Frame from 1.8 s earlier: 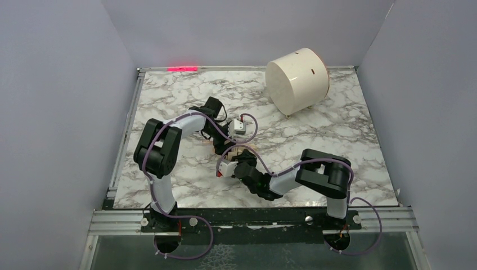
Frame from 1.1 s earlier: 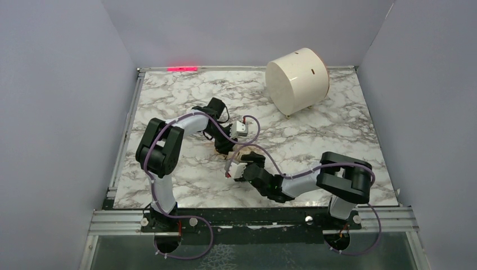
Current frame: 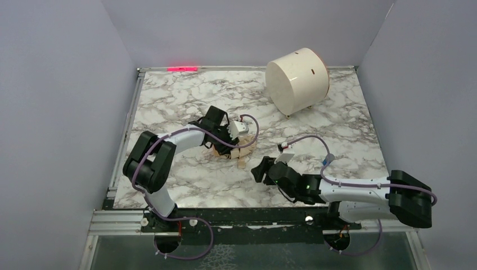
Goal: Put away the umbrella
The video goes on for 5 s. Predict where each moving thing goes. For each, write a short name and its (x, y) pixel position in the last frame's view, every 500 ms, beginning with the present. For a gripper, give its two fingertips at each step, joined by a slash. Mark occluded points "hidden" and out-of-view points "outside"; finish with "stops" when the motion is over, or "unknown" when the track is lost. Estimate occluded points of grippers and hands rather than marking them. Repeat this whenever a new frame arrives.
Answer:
folded beige umbrella: (234, 148) (236, 147) (238, 147) (239, 147) (239, 147) (239, 146) (239, 147) (241, 146) (243, 145) stops
robot's left gripper: (228, 146)/(231, 152) (229, 148)/(234, 153) (231, 148)/(236, 152) (231, 148)/(236, 152) (231, 148)/(237, 152) (232, 148)/(237, 152) (232, 147)/(238, 152) (232, 147)/(238, 151) (235, 146)/(240, 150) stops
robot's right gripper: (253, 168)/(264, 169) (253, 163)/(261, 170) (253, 156)/(259, 164) (254, 153)/(258, 159) (250, 152)/(254, 157) (251, 151)/(255, 155) (250, 153)/(251, 155) (253, 154)/(253, 154) (260, 152)/(260, 152) (262, 145)/(262, 145) (254, 136)/(254, 136)

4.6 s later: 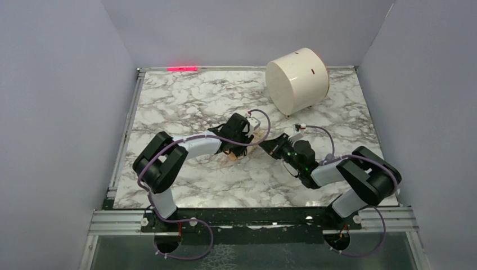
robot's left gripper: (237, 147)/(242, 152) (238, 148)/(243, 152) (239, 148)/(244, 153) (238, 148)/(243, 153) (239, 148)/(244, 154) (241, 150)/(245, 156) (242, 151)/(245, 158) (234, 145)/(241, 158) (216, 148)/(229, 153) (206, 162)/(219, 159) (206, 163)/(219, 160)
robot's right gripper: (259, 141)/(259, 141) (253, 136)/(253, 136) (249, 133)/(249, 133) (245, 131)/(245, 132) (243, 130)/(244, 130) (262, 129)/(263, 130) (277, 132)/(280, 133) (279, 136)/(283, 138) (266, 137)/(271, 137) (246, 158)/(247, 157) (239, 150)/(240, 150)

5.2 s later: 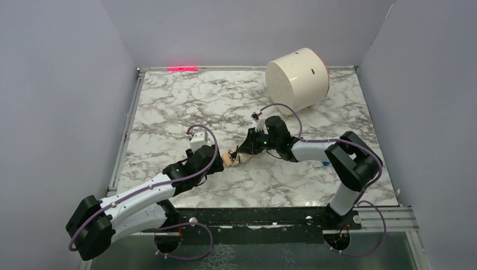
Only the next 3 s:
robot's left gripper: (206, 162)/(222, 160) (207, 167)/(221, 165) (216, 163)/(220, 163) (222, 155)/(222, 155) (220, 149)/(220, 149) (195, 122)/(212, 121) (173, 134)/(196, 129)
robot's right gripper: (238, 149)/(240, 149) (254, 123)/(257, 123) (270, 134)/(271, 134) (262, 140)/(263, 140) (262, 140)/(264, 140) (275, 133)/(289, 130) (292, 133)/(312, 132)

